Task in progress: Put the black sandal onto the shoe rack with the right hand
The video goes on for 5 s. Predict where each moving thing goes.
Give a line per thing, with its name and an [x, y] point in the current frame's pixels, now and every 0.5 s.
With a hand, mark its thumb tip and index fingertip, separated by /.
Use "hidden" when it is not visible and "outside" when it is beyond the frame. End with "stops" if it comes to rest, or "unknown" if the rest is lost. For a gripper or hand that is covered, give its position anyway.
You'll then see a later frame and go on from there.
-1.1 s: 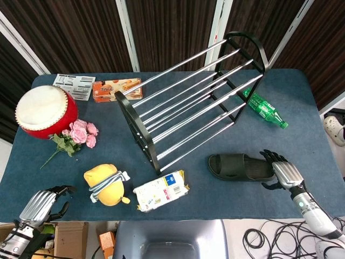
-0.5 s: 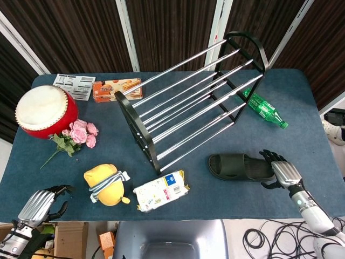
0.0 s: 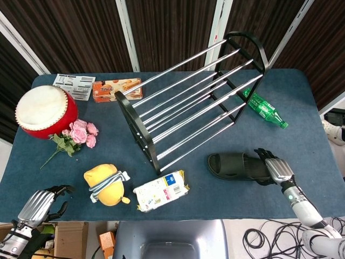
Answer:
black sandal: [241, 166] [238, 161] [234, 159] [230, 137] [217, 113] [215, 97] [208, 97] [204, 99] [201, 103] stops
left robot hand: [66, 202]/[74, 188] [67, 202]/[74, 189] [68, 203]/[75, 189] [68, 203]/[76, 190] [69, 203]/[77, 190] [68, 203]/[76, 189] [68, 203]/[77, 190] [68, 204]/[77, 191] [69, 204]/[77, 191] [68, 203]/[76, 190] [61, 198]/[68, 181]
right robot hand: [256, 180]/[254, 150] [250, 174]/[249, 153] [248, 177]/[249, 153] [242, 158]/[247, 133] [228, 138]/[236, 113] [223, 122]/[231, 98] [215, 120]/[225, 97] [214, 122]/[226, 96] [215, 129]/[229, 98] [229, 156]/[238, 117] [253, 192]/[253, 152]

